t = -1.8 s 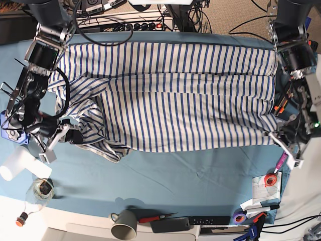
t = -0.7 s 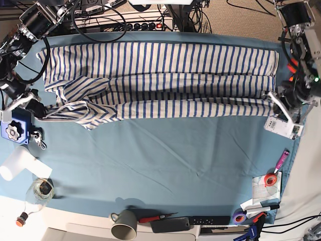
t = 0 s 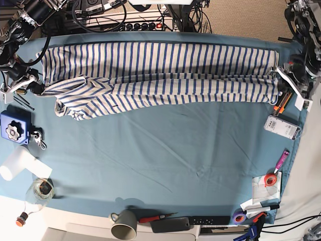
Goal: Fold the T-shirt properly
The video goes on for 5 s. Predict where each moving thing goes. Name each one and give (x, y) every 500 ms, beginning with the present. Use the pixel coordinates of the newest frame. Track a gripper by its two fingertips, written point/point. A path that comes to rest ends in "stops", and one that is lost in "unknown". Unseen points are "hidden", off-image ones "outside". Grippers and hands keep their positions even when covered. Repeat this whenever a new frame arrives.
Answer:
robot's left gripper: (281, 92)/(280, 92) (279, 84)/(278, 84) (276, 79)/(268, 77) (280, 74)/(271, 72) (282, 84)/(272, 82) (272, 77)/(264, 77) (264, 73)/(257, 73) (262, 73)/(261, 73) (262, 73)/(261, 73) (262, 77)/(261, 77) (258, 81)/(257, 81)
robot's right gripper: (43, 87)/(43, 87) (40, 75)/(40, 75) (41, 75)/(37, 73) (39, 86)/(33, 84) (35, 90)/(29, 88) (31, 90)/(25, 88) (32, 90)/(25, 88) (31, 90)/(25, 88) (31, 92)/(24, 90) (56, 99)/(48, 99) (73, 97)/(65, 97)

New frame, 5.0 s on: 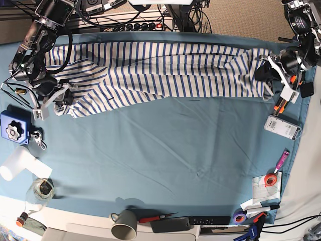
blue and white striped T-shirt: (151, 74) (141, 74) (123, 75) (120, 75) (117, 75) (116, 75) stops
robot's left gripper: (258, 81)/(257, 81) (232, 85)/(231, 84) (168, 66)/(167, 65) (139, 76)/(138, 75) (124, 78)/(123, 76) (112, 72)/(111, 71) (110, 77)/(103, 66) (122, 90)/(121, 89) (150, 91)/(149, 91) (135, 71)/(135, 70) (144, 95)/(144, 95)
robot's right gripper: (73, 97)/(65, 97) (70, 98)/(63, 97) (66, 95)/(58, 94) (65, 95)/(58, 94) (65, 95)/(58, 94) (65, 95)/(58, 94) (65, 95)/(57, 94) (65, 95)/(57, 94) (64, 95)/(57, 94) (64, 97)/(56, 96) (63, 98)/(55, 97)

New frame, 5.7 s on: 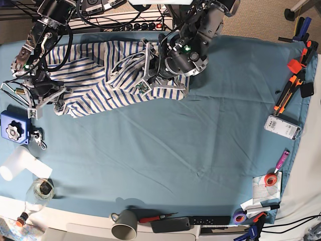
blue and white striped T-shirt: (114, 75) (114, 75) (114, 75) (114, 75) (114, 75) (114, 75) (114, 75) (114, 75) (116, 75) (118, 76) (122, 76)
robot's left gripper: (147, 75)/(146, 75) (128, 50)/(128, 50) (132, 60)/(132, 59) (164, 73)/(164, 73) (164, 72)/(164, 72) (163, 69)/(163, 69) (163, 69)/(163, 69) (163, 70)/(162, 70) (163, 70)/(162, 70) (163, 70)/(162, 70) (168, 65)/(168, 64)
robot's right gripper: (63, 98)/(55, 97) (62, 100)/(54, 99) (62, 101)/(54, 100) (32, 104)/(26, 102) (39, 89)/(32, 88) (47, 88)/(37, 88) (48, 98)/(35, 97) (61, 85)/(51, 83) (77, 88)/(68, 87) (79, 87)/(77, 87) (81, 95)/(79, 96)

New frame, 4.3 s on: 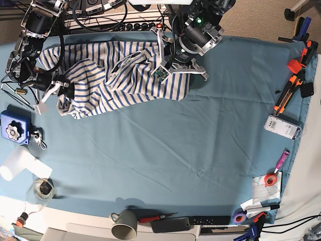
blue and white striped T-shirt: (117, 75) (120, 76) (125, 77) (135, 77) (144, 78) (151, 77) (155, 76) stops
robot's left gripper: (163, 70)/(162, 70) (163, 67)/(163, 66) (186, 71)/(186, 71) (205, 66)/(204, 66) (227, 73)/(227, 73) (249, 73)/(248, 73) (249, 73)/(248, 73) (248, 73)/(247, 73) (222, 83)/(222, 83) (190, 102)/(190, 102) (158, 104)/(158, 104)
robot's right gripper: (79, 86)/(77, 86) (78, 96)/(77, 97) (88, 93)/(87, 94) (90, 94)/(89, 95) (131, 94)/(130, 96) (162, 83)/(161, 85) (172, 80)/(168, 87) (179, 105)/(175, 112) (97, 129)/(90, 132) (70, 104)/(63, 105) (67, 95)/(60, 97)

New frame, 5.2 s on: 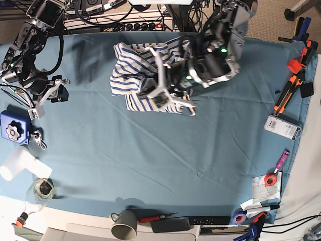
blue and white striped T-shirt: (153, 75) (158, 75) (161, 74) (164, 69) (164, 70) (163, 70) (162, 70) (161, 71) (161, 74) (160, 77) (157, 76)
robot's left gripper: (139, 97)/(139, 96) (164, 86)/(163, 86) (171, 83)/(170, 83) (173, 76)/(173, 75) (178, 83)/(178, 83) (178, 86)/(177, 86) (200, 102)/(199, 102) (224, 102)/(224, 102) (228, 100)/(228, 100) (228, 98)/(228, 98) (227, 97)/(227, 97)
robot's right gripper: (68, 93)/(60, 94) (78, 97)/(71, 99) (116, 87)/(115, 87) (139, 75)/(139, 75) (130, 89)/(130, 90) (129, 98)/(129, 98) (129, 81)/(129, 81) (149, 67)/(149, 67) (175, 57)/(175, 57) (154, 80)/(154, 80) (156, 92)/(156, 93)

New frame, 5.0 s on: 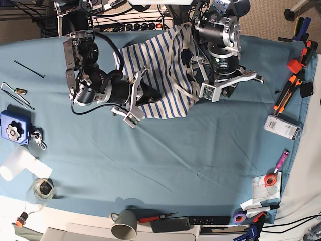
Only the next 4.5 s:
robot's left gripper: (227, 97)/(227, 97) (227, 95)/(226, 95) (244, 94)/(244, 93) (275, 89)/(274, 89) (276, 65)/(276, 65) (264, 35)/(264, 35) (253, 11)/(253, 11) outside outside outside
robot's right gripper: (156, 92)/(156, 93) (154, 96)/(154, 97) (127, 119)/(126, 119) (78, 111)/(78, 111) (78, 74)/(78, 74) (82, 31)/(82, 31) (78, 2)/(78, 2) outside (104, 9)/(104, 9) (98, 18)/(98, 18)

